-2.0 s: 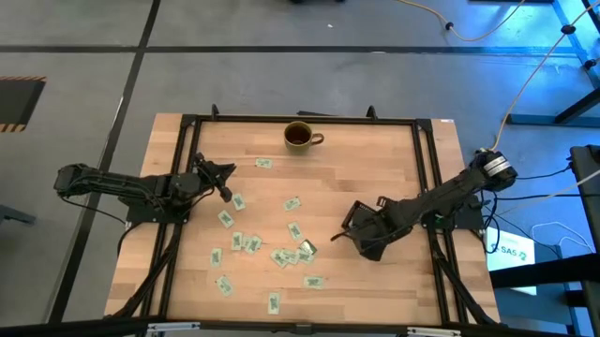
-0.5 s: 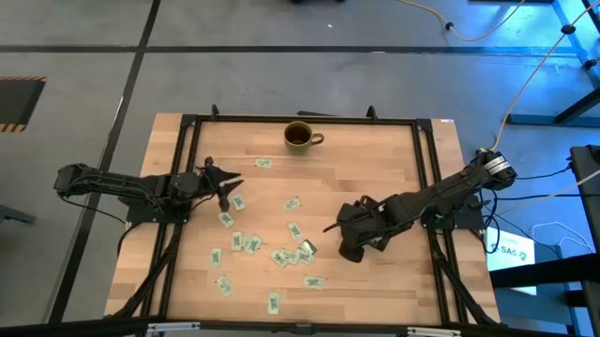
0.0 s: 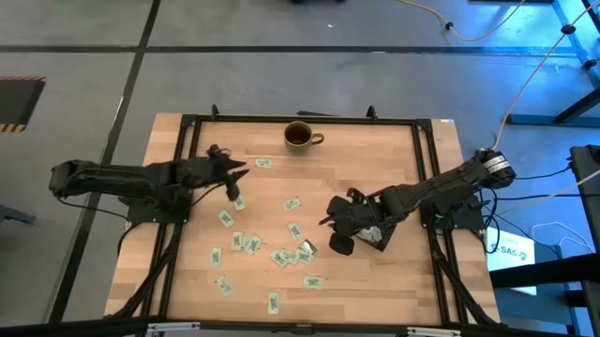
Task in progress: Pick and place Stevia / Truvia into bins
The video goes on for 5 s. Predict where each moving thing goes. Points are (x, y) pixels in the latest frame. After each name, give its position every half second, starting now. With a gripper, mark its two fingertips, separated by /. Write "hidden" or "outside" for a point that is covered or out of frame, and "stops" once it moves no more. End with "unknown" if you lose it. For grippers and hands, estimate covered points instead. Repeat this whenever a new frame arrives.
light green sweetener packet: (263, 163) (263, 163) hidden hidden hidden hidden (293, 183) (297, 189) (300, 188) stops
robot's left gripper: (247, 164)/(250, 169) (254, 154)/(258, 158) (260, 158)/(264, 162) (260, 163)/(262, 165) (261, 167)/(261, 167) (279, 175)/(279, 175) (294, 181)/(294, 181) (296, 189)/(296, 189) (300, 188)/(300, 188) (301, 187)/(301, 187) (294, 185)/(296, 190)
robot's right gripper: (329, 226)/(331, 221) (328, 224)/(330, 219) (328, 224)/(331, 218) (328, 224)/(331, 218) (328, 224)/(331, 218) (316, 225)/(317, 219) (304, 205)/(307, 201) (303, 192)/(307, 189) (303, 192)/(307, 189) (304, 191)/(305, 190) (315, 193)/(315, 193)

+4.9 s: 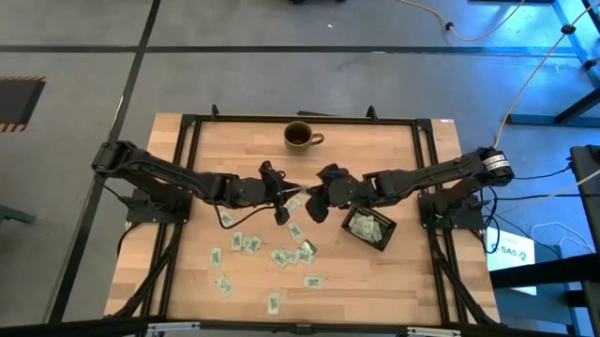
light green sweetener packet: (304, 189) hidden hidden hidden hidden hidden (366, 226) (366, 226) (366, 226) (366, 226) hidden
robot's left gripper: (299, 186)/(300, 189) (268, 191)/(270, 196) (266, 192)/(268, 197) (266, 192)/(268, 196) (266, 192)/(268, 196) (266, 190)/(268, 195) stops
robot's right gripper: (307, 191)/(307, 191) (353, 220)/(353, 220) (359, 227)/(359, 227) (361, 229)/(363, 227) (355, 224)/(359, 218) (305, 206)/(307, 199) (298, 207)/(299, 201) (297, 206)/(298, 201) (299, 204)/(300, 204) (336, 213)/(336, 213) (370, 229)/(370, 228)

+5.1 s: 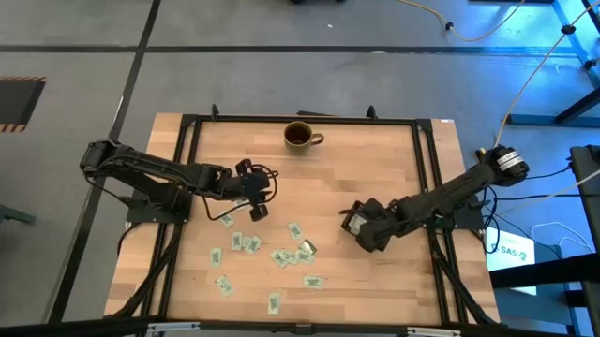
light green sweetener packet: (238, 201) (238, 201) hidden hidden hidden hidden (289, 197) (293, 193) (295, 194) stops
robot's left gripper: (270, 187)/(272, 191) (269, 187)/(271, 192) (247, 195)/(249, 200) (241, 200)/(243, 204) (239, 204)/(241, 208) (245, 207)/(245, 208) (275, 203)/(275, 203) (297, 197)/(297, 197) (296, 195)/(296, 195) (296, 201)/(296, 202) (296, 201)/(296, 202)
robot's right gripper: (371, 228)/(371, 228) (371, 229)/(373, 227) (366, 225)/(370, 222) (365, 224)/(370, 220) (365, 224)/(370, 220) (365, 224)/(370, 221) (339, 231)/(341, 226) (321, 207)/(322, 203) (319, 204)/(321, 200) (317, 210)/(318, 207) (311, 207)/(314, 200)

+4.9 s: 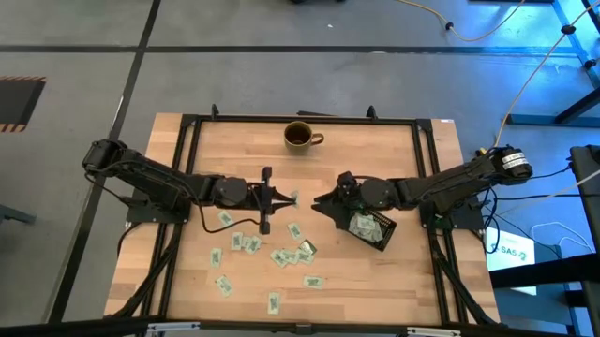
light green sweetener packet: (294, 198) (295, 194) (298, 192) (305, 193) (309, 194) (311, 193) (344, 213) hidden hidden hidden hidden
robot's left gripper: (296, 201)/(296, 202) (293, 194)/(293, 195) (303, 198)/(303, 198) (311, 197)/(311, 197) (310, 195)/(310, 196) (309, 209)/(309, 216) (283, 214)/(282, 220) (286, 215)/(286, 220) (289, 215)/(289, 220) (289, 215)/(289, 220) (289, 221)/(289, 226)
robot's right gripper: (312, 208)/(314, 201) (308, 195)/(313, 188) (306, 188)/(312, 183) (309, 189)/(313, 186) (311, 188)/(312, 188) (311, 188)/(311, 188) (339, 206)/(340, 206) (355, 221)/(355, 221) (356, 223)/(356, 223) (359, 220)/(364, 216) (324, 213)/(325, 205)

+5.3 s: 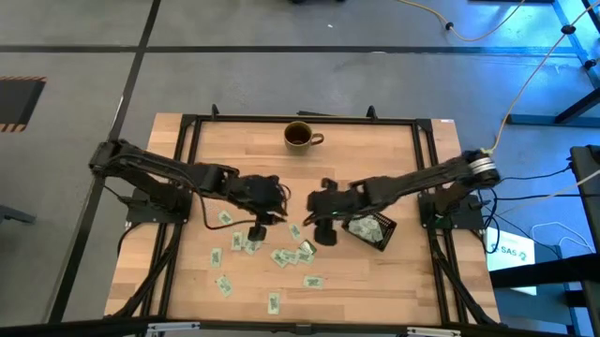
light green sweetener packet: (294, 230) hidden hidden hidden hidden hidden hidden hidden (367, 225) stops
robot's left gripper: (287, 215)/(286, 220) (277, 198)/(277, 203) (275, 194)/(276, 198) (275, 193)/(276, 197) (275, 194)/(275, 198) (274, 194)/(275, 198) (274, 190)/(275, 195) (264, 192)/(265, 195) (232, 203)/(235, 207) (224, 212)/(226, 216) (224, 215)/(224, 215)
robot's right gripper: (308, 221)/(309, 212) (294, 231)/(294, 223) (293, 229)/(293, 225) (294, 230)/(294, 230) (314, 219)/(314, 219) (357, 214)/(357, 214) (361, 219)/(362, 218) (352, 220)/(356, 215) (345, 219)/(349, 213) stops

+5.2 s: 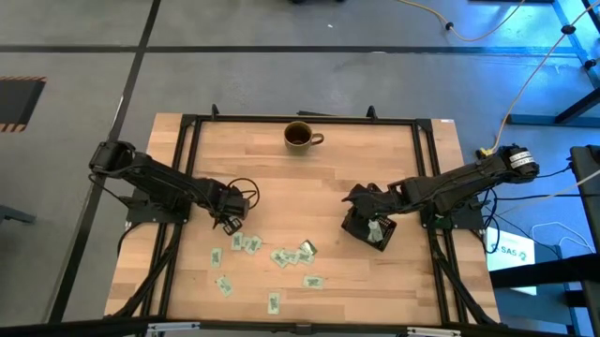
robot's left gripper: (224, 215)/(224, 215) (229, 214)/(229, 214) (250, 210)/(250, 210) (298, 190)/(298, 190) (299, 185)/(299, 185) (300, 182)/(300, 182) (299, 174)/(299, 174) (299, 172)/(299, 173) (300, 173)/(300, 173) stops
robot's right gripper: (345, 219)/(348, 213) (345, 219)/(348, 213) (336, 219)/(339, 213) (320, 207)/(322, 202) (314, 197)/(317, 193) (310, 191)/(314, 186) (311, 187)/(314, 183) (300, 186)/(304, 182) (302, 183)/(307, 179) stops

